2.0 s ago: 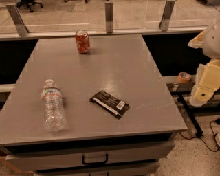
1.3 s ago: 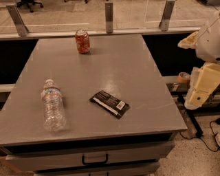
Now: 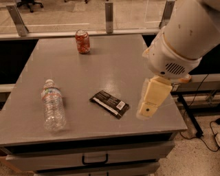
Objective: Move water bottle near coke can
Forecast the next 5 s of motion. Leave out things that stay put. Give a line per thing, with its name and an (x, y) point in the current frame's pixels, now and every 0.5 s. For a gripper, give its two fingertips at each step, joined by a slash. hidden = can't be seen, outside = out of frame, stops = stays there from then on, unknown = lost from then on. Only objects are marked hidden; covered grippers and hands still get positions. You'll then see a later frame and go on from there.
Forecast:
robot gripper with yellow fingers: (142, 118)/(143, 55) (114, 98)/(129, 49) (89, 92)/(113, 48) (79, 95)/(108, 54) (74, 88)/(113, 56) (56, 79)/(108, 60) (41, 75)/(101, 69) (29, 79)/(93, 76) (22, 87)/(86, 83) (26, 96)/(80, 92) (37, 107)/(66, 103)

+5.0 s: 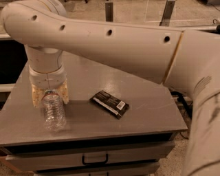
clear plastic water bottle: (53, 106) (67, 99) (98, 81) (99, 78) (98, 70) (98, 60) (97, 56) (97, 59) (98, 62) stops
robot gripper with yellow fingers: (37, 107)/(66, 103) (53, 100)/(77, 97) (86, 80)/(106, 78) (87, 77)/(106, 75) (87, 69)/(106, 68) (87, 59)/(105, 59) (88, 55)/(104, 57) (85, 56)/(105, 60) (78, 52)/(110, 63) (95, 42)/(131, 61) (112, 31)/(153, 59)

